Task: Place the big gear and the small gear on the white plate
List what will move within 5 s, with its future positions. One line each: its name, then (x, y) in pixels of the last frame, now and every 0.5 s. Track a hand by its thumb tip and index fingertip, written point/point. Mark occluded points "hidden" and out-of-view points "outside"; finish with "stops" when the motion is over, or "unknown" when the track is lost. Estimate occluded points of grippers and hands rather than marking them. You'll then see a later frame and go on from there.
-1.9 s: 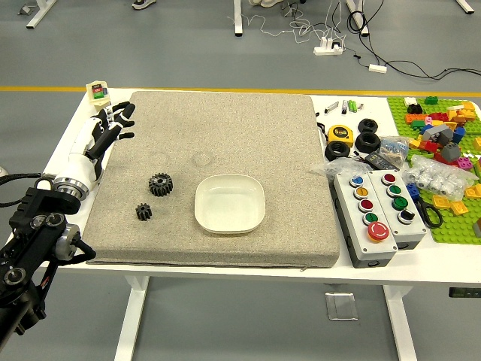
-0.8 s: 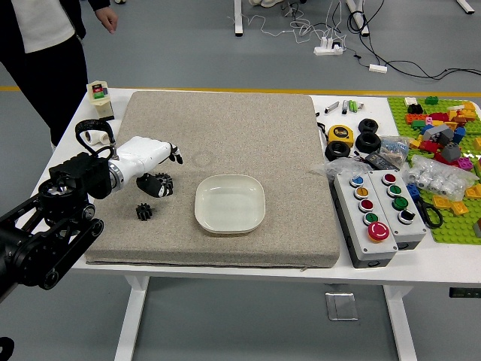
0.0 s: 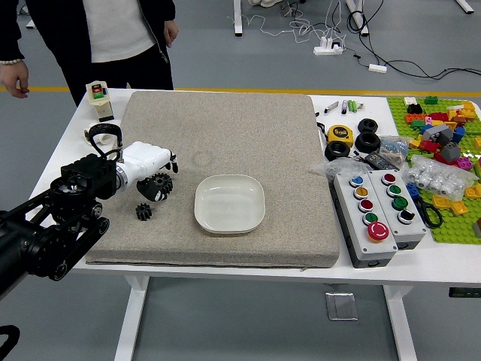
big black gear: (161, 184) (161, 184) (161, 184) (161, 182) (165, 178) (201, 179) (224, 197) (227, 209) stops
white and black robot hand: (165, 198)/(176, 172) (159, 199)/(167, 175) (159, 199)/(165, 176) (159, 197)/(164, 174) (162, 193)/(169, 169) (196, 195)/(207, 170) (218, 211)/(231, 187) (226, 219)/(236, 183) (198, 200)/(208, 160) (154, 209)/(166, 171) (143, 218)/(154, 190)

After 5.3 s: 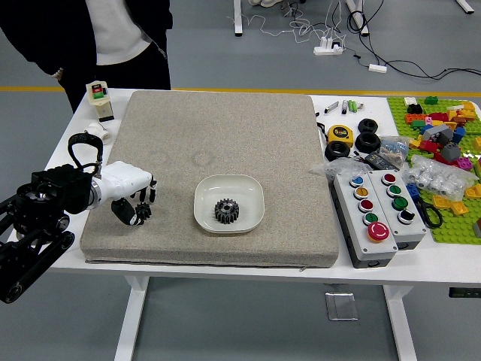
small black gear: (144, 211) (144, 208) (146, 204) (182, 184) (220, 178) (236, 191) (239, 198) stops
white and black robot hand: (142, 223)/(152, 201) (137, 214)/(149, 200) (140, 208)/(150, 196) (175, 190)/(186, 177) (214, 183)/(225, 170) (225, 193)/(237, 167) (231, 184)/(238, 144) (201, 143)/(195, 120) (158, 122)/(152, 115) (111, 117)/(115, 121) (101, 126)/(107, 130)

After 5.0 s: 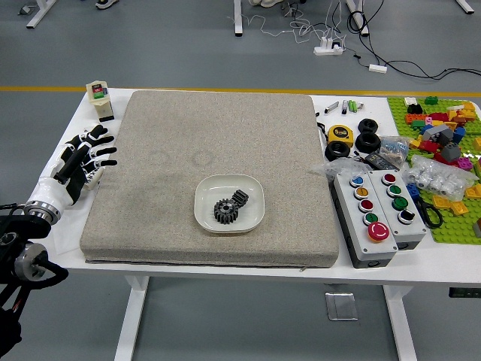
white and black robot hand: (101, 126)/(107, 130) (93, 120)/(99, 124) (37, 105)/(52, 107) (0, 106)/(12, 105) outside outside outside outside outside outside outside

